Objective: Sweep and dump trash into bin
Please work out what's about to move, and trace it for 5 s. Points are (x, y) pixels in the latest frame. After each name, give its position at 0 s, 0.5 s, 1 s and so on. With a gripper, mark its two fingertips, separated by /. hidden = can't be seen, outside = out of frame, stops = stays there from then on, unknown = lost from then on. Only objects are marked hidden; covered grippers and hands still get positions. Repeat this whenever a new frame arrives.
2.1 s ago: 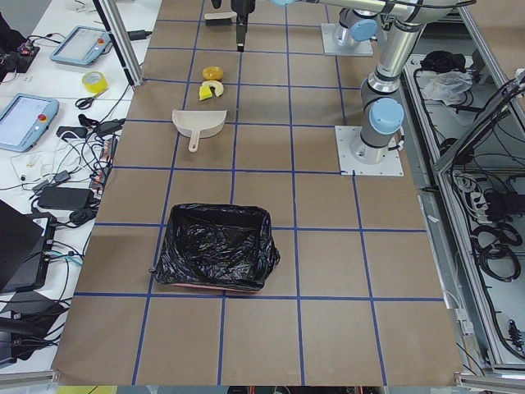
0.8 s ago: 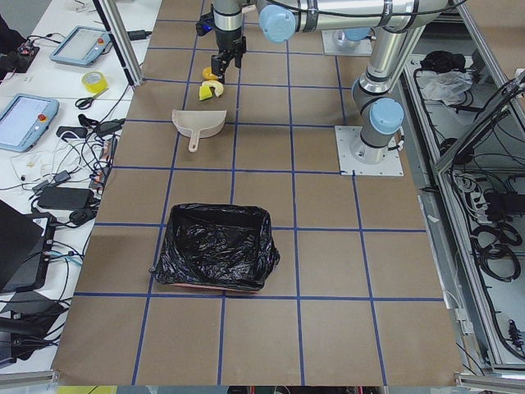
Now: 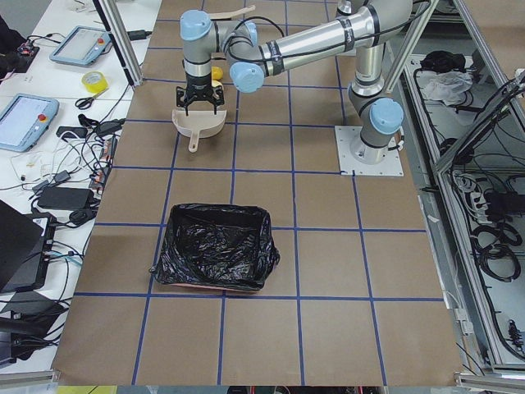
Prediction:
hand brush with black bristles: (225, 17) (225, 17) (225, 17) (225, 17) (225, 17) (224, 16) (223, 16) (219, 24) (215, 34) (218, 43) (221, 52)
robot's left gripper: (188, 118)/(213, 117) (186, 131)/(208, 131) (183, 135)/(203, 134) (183, 139)/(204, 138) (182, 142)/(204, 141) (181, 142)/(203, 141) (182, 143)/(204, 142) (184, 142)/(205, 141) (194, 142)/(202, 142) stops
robot's right gripper: outside outside (243, 8)/outside (244, 14)/(241, 6) (245, 18)/(242, 11) (244, 16)/(243, 14) (241, 16)/(241, 13) (233, 25)/(233, 22) (234, 38)/(235, 35) (237, 48)/(238, 45) (240, 56)/(241, 53)

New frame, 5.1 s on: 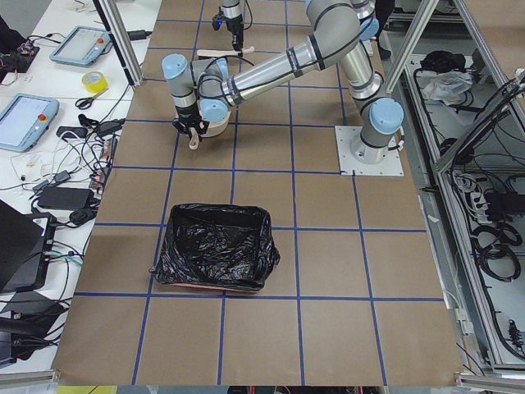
hand brush with black bristles: (221, 54) (224, 65) hidden hidden hidden hidden hidden hidden hidden hidden hidden
robot's right gripper: (241, 58)/(241, 55) (242, 66)/(243, 63) (237, 81)/(238, 78) (236, 91)/(238, 88) (237, 102)/(239, 99) (240, 105)/(242, 103) (238, 94)/(240, 91) (225, 80)/(226, 77) (219, 81)/(220, 78) (220, 86)/(221, 82) (230, 93)/(231, 90)

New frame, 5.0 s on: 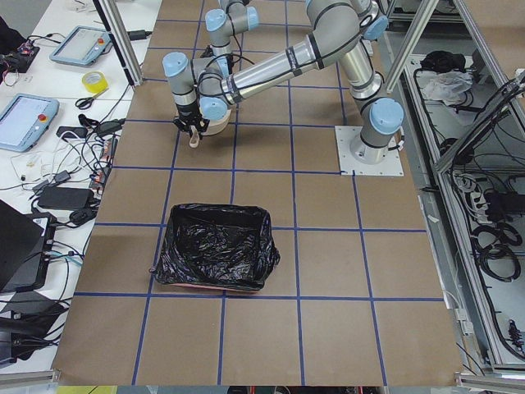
beige dustpan: (203, 122) (203, 122) (203, 122) (203, 121) (201, 124) (201, 133) (208, 158) (214, 184) (218, 209) (220, 234) (221, 259)
hand brush with black bristles: hidden hidden hidden hidden hidden (217, 44) (220, 33) (222, 21) stops
yellow sponge: hidden hidden hidden (201, 121) (200, 123) (201, 131) (207, 155) (213, 179) (216, 202) (217, 224) (218, 245)
pale curved bread piece: hidden hidden hidden (212, 118) hidden hidden hidden hidden (234, 201) (237, 225) (239, 249)
robot's left gripper: (193, 138)/(201, 138) (193, 138)/(201, 139) (193, 138)/(201, 138) (193, 138)/(201, 138) (192, 139)/(200, 139) (187, 144)/(195, 143) (184, 165)/(193, 165) (190, 205)/(201, 205) (206, 255)/(218, 256) (200, 284)/(213, 286) (191, 285)/(204, 288)
robot's right gripper: (230, 93)/(231, 90) (238, 101)/(238, 98) (242, 109)/(242, 105) (240, 101)/(241, 97) (237, 73)/(238, 70) (242, 35)/(243, 32) (238, 19)/(239, 16) (241, 17)/(241, 15) stops

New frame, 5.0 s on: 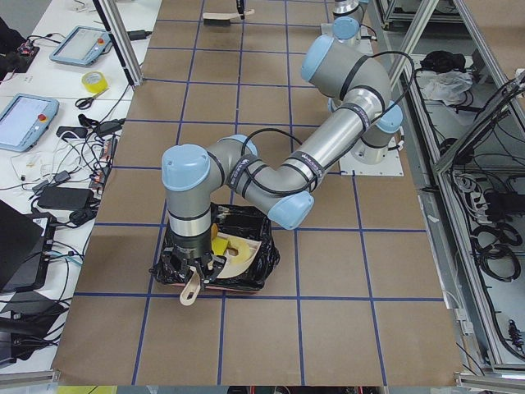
beige dustpan: (221, 259) (218, 264) (212, 267) (202, 266) (196, 264) (197, 257) (199, 240) (202, 224) (204, 184) (204, 142) (205, 112)
yellow sponge: (218, 245) (214, 245) (208, 245) (196, 245) (189, 245) hidden hidden (217, 270) stops
golden-brown oval bread roll: (208, 231) (228, 239) (240, 243) (237, 238) stops
pale curved bread piece: (240, 250) (238, 253) (239, 257) (244, 261) (244, 264) (238, 264) stops
robot's left gripper: (191, 285)/(204, 288) (186, 287)/(199, 290) (181, 284)/(194, 288) (167, 275)/(182, 279) (169, 266)/(183, 270) (171, 263)/(185, 267) (168, 254)/(181, 259) (168, 233)/(180, 238) (177, 187)/(188, 190) (183, 138)/(193, 139) (195, 121)/(203, 121)
robot's right gripper: (242, 20)/(243, 17) (242, 20)/(242, 16) (239, 8)/outside outside outside outside outside outside stops

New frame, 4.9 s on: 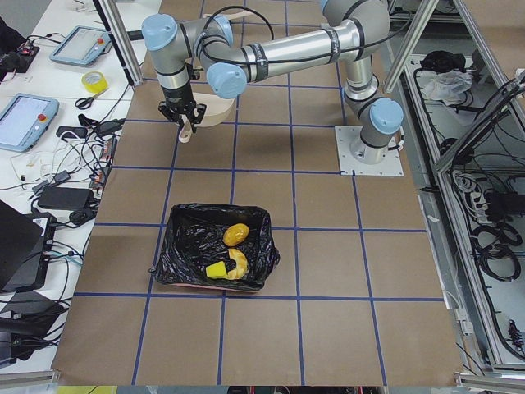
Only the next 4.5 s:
robot's left gripper: (192, 121)/(201, 121) (201, 129)/(209, 129) (200, 134)/(208, 133) (200, 136)/(208, 135) (199, 136)/(207, 136) (198, 126)/(209, 125) (203, 108)/(216, 105) (214, 84)/(231, 77) (232, 65)/(247, 51) (254, 54)/(261, 37)

